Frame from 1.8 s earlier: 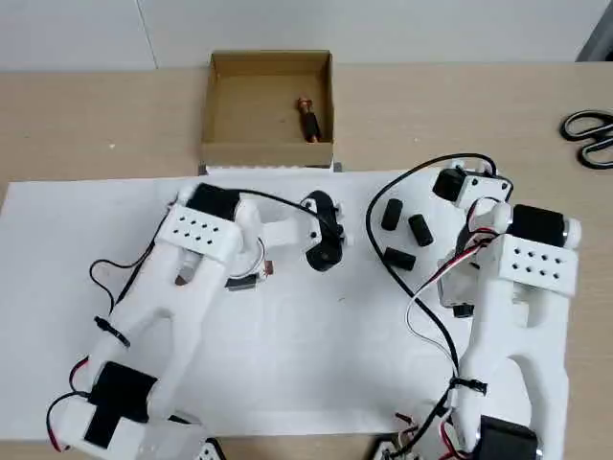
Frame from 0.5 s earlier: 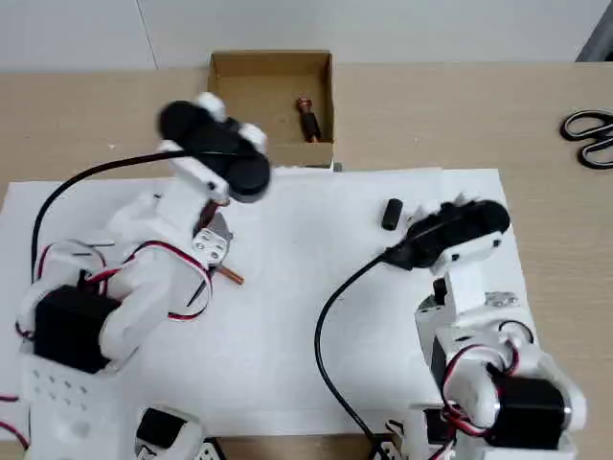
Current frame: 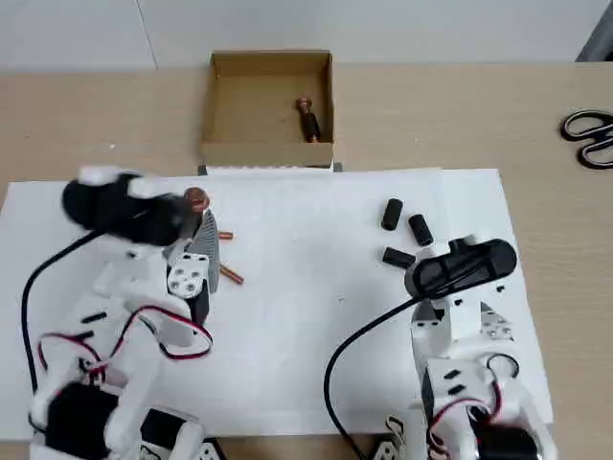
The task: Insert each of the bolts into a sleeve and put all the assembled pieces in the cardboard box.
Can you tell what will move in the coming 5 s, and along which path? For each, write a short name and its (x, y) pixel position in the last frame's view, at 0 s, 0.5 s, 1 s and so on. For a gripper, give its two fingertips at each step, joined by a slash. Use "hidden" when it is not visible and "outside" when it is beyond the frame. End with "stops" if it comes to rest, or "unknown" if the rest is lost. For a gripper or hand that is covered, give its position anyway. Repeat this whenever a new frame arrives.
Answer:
copper bolt: (190, 225) (188, 240) (208, 243) (242, 252) (259, 261) (261, 263) (265, 269) (273, 286) (277, 287) (275, 289) (278, 298)
black sleeve: (438, 303) hidden (328, 269) (297, 284) (288, 288) (284, 292) (285, 291) (286, 290) (284, 291) hidden hidden
left gripper: (190, 209)/(209, 210) (173, 225)/(196, 219) (187, 233)/(208, 224) (224, 242)/(245, 234) (240, 248)/(261, 241) (243, 248)/(264, 243) (246, 253)/(268, 249) (253, 270)/(278, 269) (261, 274)/(284, 274) (259, 278)/(282, 278) (261, 275)/(288, 280)
right gripper: (425, 297)/(448, 293) (391, 269)/(412, 263) (320, 277)/(338, 264) (286, 290)/(306, 276) (276, 295)/(298, 278) (271, 298)/(292, 281) (273, 296)/(293, 279) (277, 294)/(295, 276) (276, 295)/(295, 278) (270, 297)/(290, 280) (270, 299)/(290, 282)

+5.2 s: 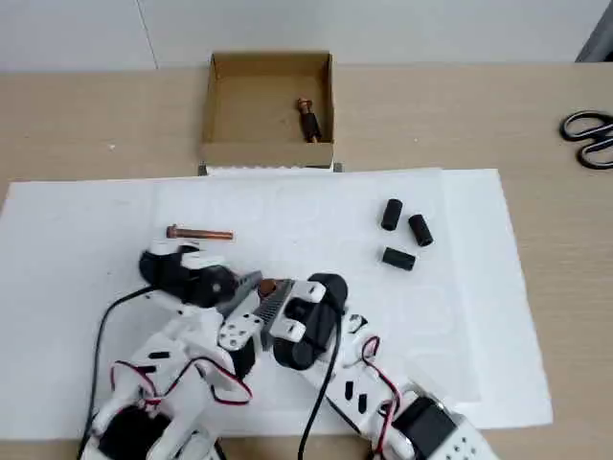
copper bolt: (279, 301) hidden (336, 267) (361, 257) (340, 181) (315, 131) (299, 100) (296, 104) (295, 128) hidden (301, 127)
black sleeve: hidden hidden (336, 269) (360, 260) (345, 192) (317, 135) (298, 97) (295, 85) hidden hidden hidden
left gripper: (261, 272)/(289, 280) (251, 261)/(281, 268) (193, 246)/(210, 247) (161, 252)/(173, 255) (157, 254)/(169, 260) stops
right gripper: (269, 301)/(289, 283) (270, 300)/(290, 282) (315, 274)/(336, 262) (347, 259)/(369, 250) (333, 193)/(355, 185) (307, 140)/(327, 133) (289, 103)/(308, 97) (286, 106)/(305, 101) (286, 123)/(309, 117) (297, 118)/(324, 112) (325, 153)/(352, 149)

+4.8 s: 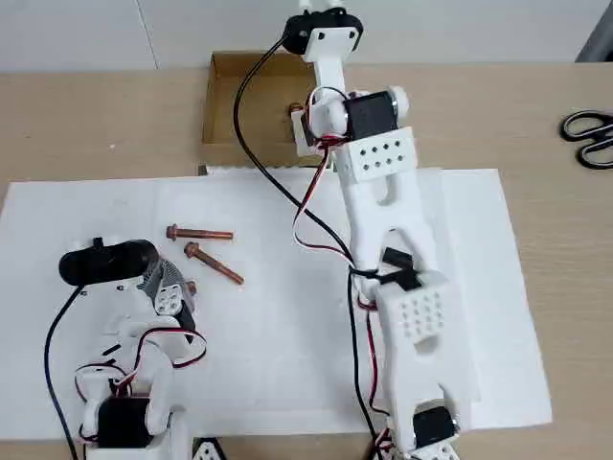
black sleeve: hidden hidden hidden hidden (392, 214) (392, 214) (391, 218) (407, 242) (426, 271) (446, 301) (457, 313)
left gripper: (157, 254)/(170, 260) (154, 252)/(166, 257) (154, 252)/(166, 257) (154, 252)/(165, 256) (153, 252)/(165, 256) (156, 253)/(165, 257) (156, 253)/(166, 257) (156, 243)/(168, 240) (156, 230)/(171, 220) (156, 217)/(173, 199) (170, 234)/(187, 219)
right gripper: (308, 125)/(335, 120) (351, 195)/(377, 194) (353, 213)/(384, 213) (363, 214)/(395, 214) (373, 215)/(405, 215) (382, 215)/(413, 217) (382, 216)/(404, 218) (397, 238)/(417, 240) (416, 266)/(438, 269) (436, 293)/(458, 297) (446, 304)/(468, 309)

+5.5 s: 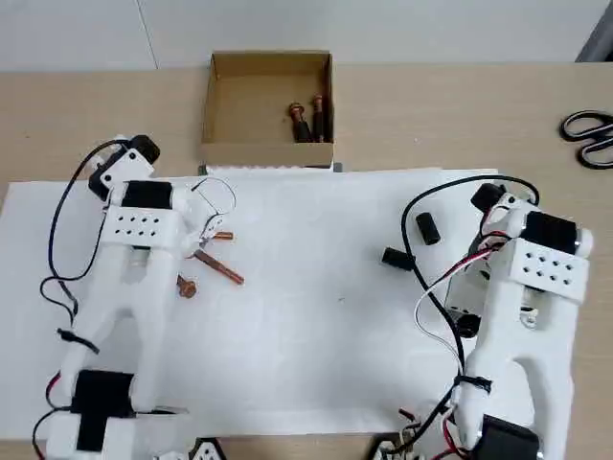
copper bolt: (214, 264) (214, 264) (214, 264) (214, 264) (214, 264) (201, 274) (202, 252) (204, 230) (181, 226) (151, 228) (153, 273)
black sleeve: (467, 325) (467, 325) (467, 325) (467, 325) (467, 325) (467, 325) hidden hidden hidden (453, 290) (424, 288)
left gripper: (183, 252)/(201, 239) (183, 256)/(204, 240) (183, 258)/(207, 241) (186, 267)/(211, 248) (190, 273)/(212, 255) (182, 271)/(196, 259) (185, 245)/(199, 234) (189, 219)/(202, 210) (161, 206)/(178, 198) (125, 197)/(147, 190) (127, 249)/(150, 240)
right gripper: (457, 315)/(479, 321) (457, 315)/(479, 321) (457, 315)/(479, 321) (457, 315)/(479, 321) (457, 315)/(479, 321) (457, 315)/(479, 321) (463, 308)/(486, 314) (469, 301)/(493, 307) (458, 297)/(481, 298) (442, 292)/(466, 288) (412, 290)/(435, 284)

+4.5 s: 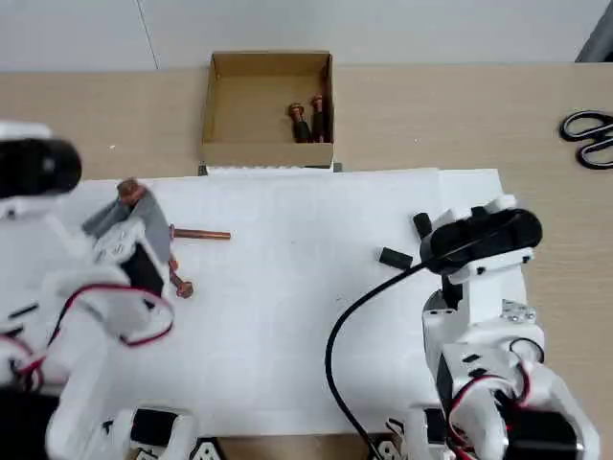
copper bolt: (151, 228) (153, 273) (179, 277) (211, 270) (243, 264) (251, 256) (254, 258) (260, 261) (270, 264) (284, 274) (286, 293)
black sleeve: (453, 290) (424, 288) (385, 287) (344, 287) (303, 287) (299, 289) (292, 289) (292, 289) (293, 289) (296, 288) (292, 295)
left gripper: (125, 197)/(147, 190) (127, 249)/(150, 240) (155, 255)/(177, 247) (190, 249)/(211, 243) (224, 243)/(245, 239) (226, 239)/(248, 230) (228, 240)/(249, 230) (234, 241)/(255, 233) (244, 248)/(266, 239) (262, 259)/(284, 254) (267, 280)/(290, 279)
right gripper: (442, 292)/(466, 288) (412, 290)/(435, 284) (375, 292)/(397, 283) (336, 294)/(356, 283) (297, 297)/(315, 283) (293, 299)/(311, 285) (286, 300)/(304, 284) (284, 299)/(304, 284) (285, 299)/(304, 284) (287, 299)/(306, 284) (282, 302)/(301, 287)

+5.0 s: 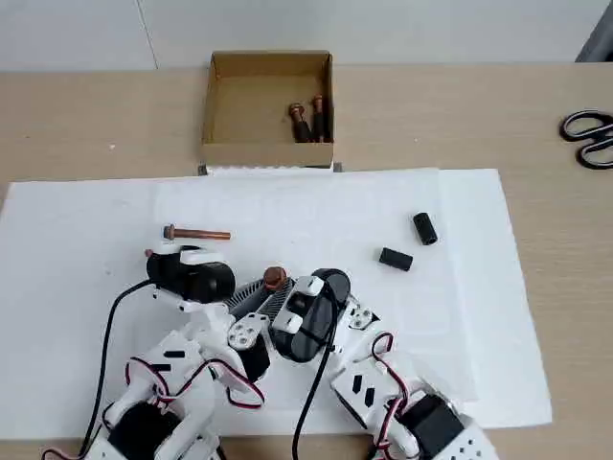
copper bolt: (286, 293) (294, 290) (307, 288) (321, 285) (331, 283) hidden (355, 167) (324, 90) (301, 92) (270, 125) (268, 130)
black sleeve: (292, 295) (296, 292) hidden hidden hidden (377, 268) (353, 164) (323, 86) (300, 88) (268, 120) hidden
left gripper: (267, 280)/(290, 279) (274, 280)/(296, 284) (241, 265)/(261, 268) (208, 251)/(226, 252) (173, 241)/(189, 241) (128, 248)/(140, 252) stops
right gripper: (282, 302)/(301, 287) (286, 300)/(306, 285) (300, 296)/(319, 282) (313, 292)/(332, 278) (331, 286)/(350, 274) (365, 269)/(388, 262) (342, 168)/(364, 162) (314, 93)/(334, 88) (291, 95)/(310, 89) (261, 128)/(281, 119) (262, 129)/(288, 118)

